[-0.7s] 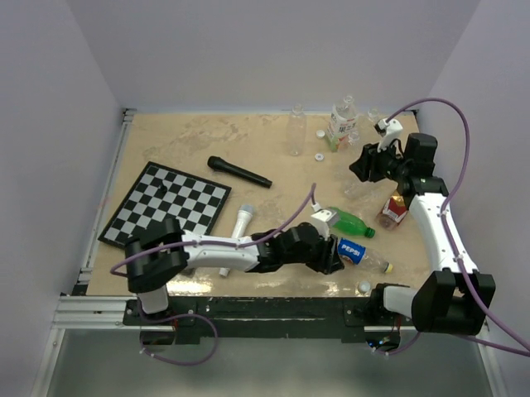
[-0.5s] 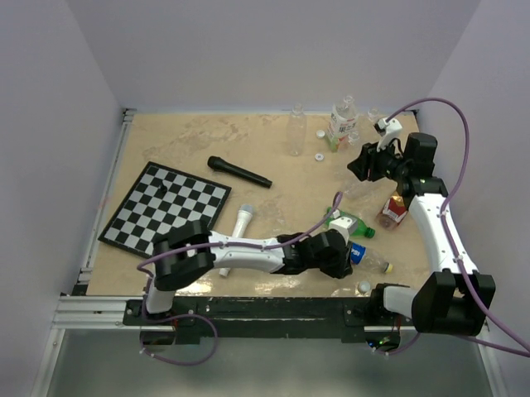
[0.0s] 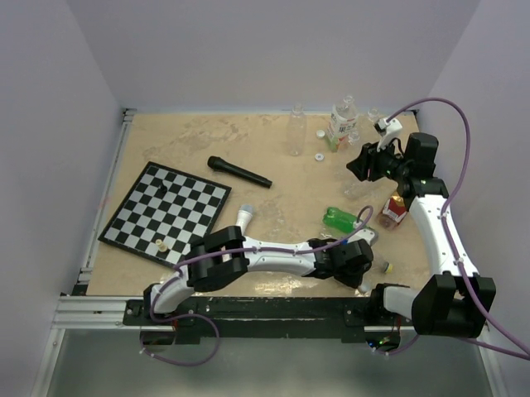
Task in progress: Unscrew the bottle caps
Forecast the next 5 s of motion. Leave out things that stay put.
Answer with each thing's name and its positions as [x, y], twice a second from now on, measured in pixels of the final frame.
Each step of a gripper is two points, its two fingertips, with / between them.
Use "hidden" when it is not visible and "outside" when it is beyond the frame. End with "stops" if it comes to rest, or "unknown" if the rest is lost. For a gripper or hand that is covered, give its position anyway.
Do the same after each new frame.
white bottle cap: [364, 287] [364, 287] hidden hidden [285, 217] hidden hidden [297, 173] stops
robot's left gripper: [353, 278]/[361, 282] [357, 278]/[364, 282] [359, 282]/[359, 282] [309, 279]/[309, 279] [280, 225]/[280, 225] [292, 182]/[292, 182] [291, 172]/[294, 172] [284, 174]/[296, 173] [262, 150]/[287, 162] [210, 177]/[238, 194] [206, 180]/[234, 198]
robot's right gripper: [348, 165]/[358, 161] [346, 165]/[356, 161] [346, 166]/[356, 161] [346, 166]/[356, 161] [346, 166]/[356, 161] [346, 167]/[355, 162] [345, 167]/[355, 162] [342, 176]/[351, 169] [339, 201]/[349, 173] [363, 160]/[395, 142] [378, 153]/[415, 140]

